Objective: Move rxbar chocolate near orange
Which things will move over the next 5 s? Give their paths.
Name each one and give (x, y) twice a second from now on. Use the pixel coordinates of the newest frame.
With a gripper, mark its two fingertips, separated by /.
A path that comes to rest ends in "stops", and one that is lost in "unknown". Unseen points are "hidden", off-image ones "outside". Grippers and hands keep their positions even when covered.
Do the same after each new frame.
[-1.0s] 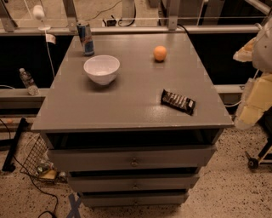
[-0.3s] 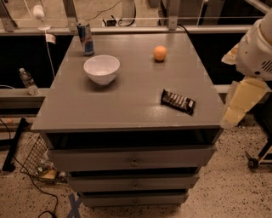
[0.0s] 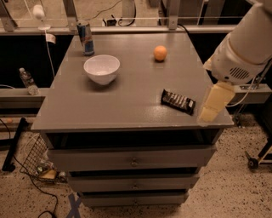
black rxbar chocolate bar: (178, 102) (178, 102) (178, 102) (178, 102) (178, 102) (178, 102) (178, 100) (179, 98) (182, 91) (184, 79) (185, 70)
robot gripper with yellow fingers: (203, 123)/(204, 66) (187, 116)/(195, 70) (181, 112)/(195, 73) (177, 114)/(191, 77) (174, 117)/(187, 80) (173, 112)/(183, 87) (174, 106)/(178, 94) (175, 104)/(180, 92) (178, 97)/(183, 85) (180, 84)/(184, 73) (181, 75)/(185, 65)

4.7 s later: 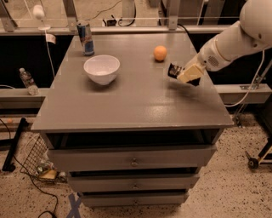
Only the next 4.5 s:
black rxbar chocolate bar: (184, 75) (186, 68) (187, 61) (188, 61) (186, 63) (184, 65) (183, 65) stops
robot gripper with yellow fingers: (180, 80)/(184, 69) (181, 72)/(186, 62) (182, 65)/(187, 56) (183, 65)/(187, 56) (181, 66)/(186, 57) (178, 68)/(183, 59) (177, 69)/(182, 60) (176, 70)/(182, 58) (173, 72)/(185, 53) (172, 72)/(189, 47)

